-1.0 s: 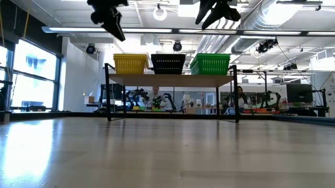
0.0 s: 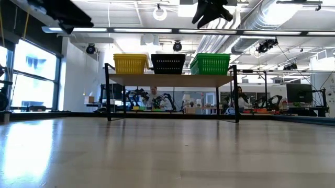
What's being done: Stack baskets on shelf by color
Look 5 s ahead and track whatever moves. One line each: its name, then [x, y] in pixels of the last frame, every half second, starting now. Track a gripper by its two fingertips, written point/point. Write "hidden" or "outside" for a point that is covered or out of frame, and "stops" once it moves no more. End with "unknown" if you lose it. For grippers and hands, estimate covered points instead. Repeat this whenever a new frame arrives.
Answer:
robot's left gripper: [96, 23]/[95, 18] [83, 33]/[81, 27] [88, 45]/[85, 39] stops
robot's right gripper: [194, 25]/[198, 28] [190, 11]/[193, 15] outside [238, 5]/[239, 10] [255, 29]/[254, 34] [269, 34]/[266, 39] [268, 49]/[264, 54] [268, 51]/[264, 57] stops

